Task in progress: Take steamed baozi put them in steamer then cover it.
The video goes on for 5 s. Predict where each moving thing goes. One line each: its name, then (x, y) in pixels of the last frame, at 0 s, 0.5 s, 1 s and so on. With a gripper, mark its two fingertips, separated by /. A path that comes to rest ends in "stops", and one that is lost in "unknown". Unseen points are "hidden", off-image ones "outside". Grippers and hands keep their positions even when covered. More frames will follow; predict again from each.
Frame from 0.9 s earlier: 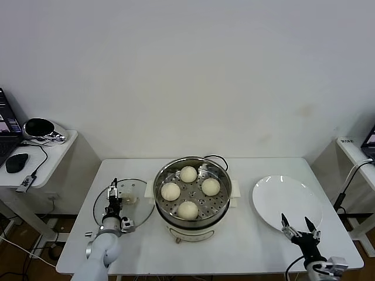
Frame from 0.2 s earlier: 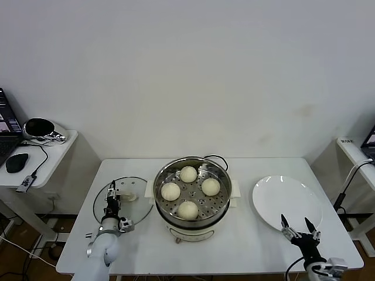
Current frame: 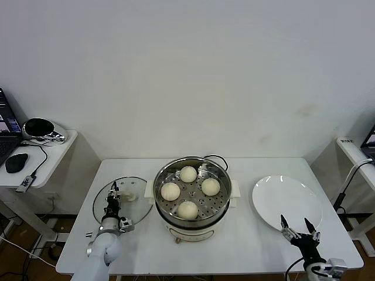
glass lid with cream handle: (123, 202) (114, 203) (100, 204) (103, 195) (131, 184) (175, 178) (197, 179) (195, 184) (193, 187) stops
robot's left gripper: (115, 169)/(118, 176) (108, 172)/(109, 174) (91, 171)/(92, 173) (85, 161)/(86, 163) (118, 151)/(119, 153) (163, 143)/(164, 145) (188, 144)/(188, 146) (188, 150)/(189, 151) (188, 151)/(188, 153) (186, 152)/(187, 154) (186, 154)/(186, 156)

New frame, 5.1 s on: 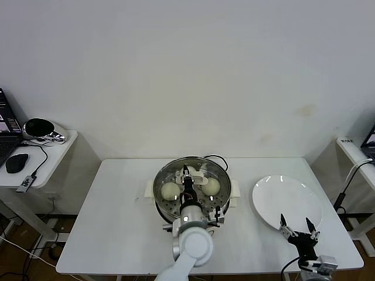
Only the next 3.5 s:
robot's left gripper: (186, 154)/(186, 156) (185, 152)/(186, 159) (187, 151)/(191, 168) (181, 152)/(188, 171) (136, 152)/(155, 167) (110, 183)/(136, 191) (104, 218)/(131, 222) (101, 224)/(128, 227)
robot's right gripper: (310, 210)/(285, 205) (310, 211)/(285, 206) (310, 211)/(285, 206) (309, 211)/(285, 206) (297, 211)/(273, 208) (278, 213)/(255, 212) (276, 215)/(252, 214) (283, 216)/(259, 215)

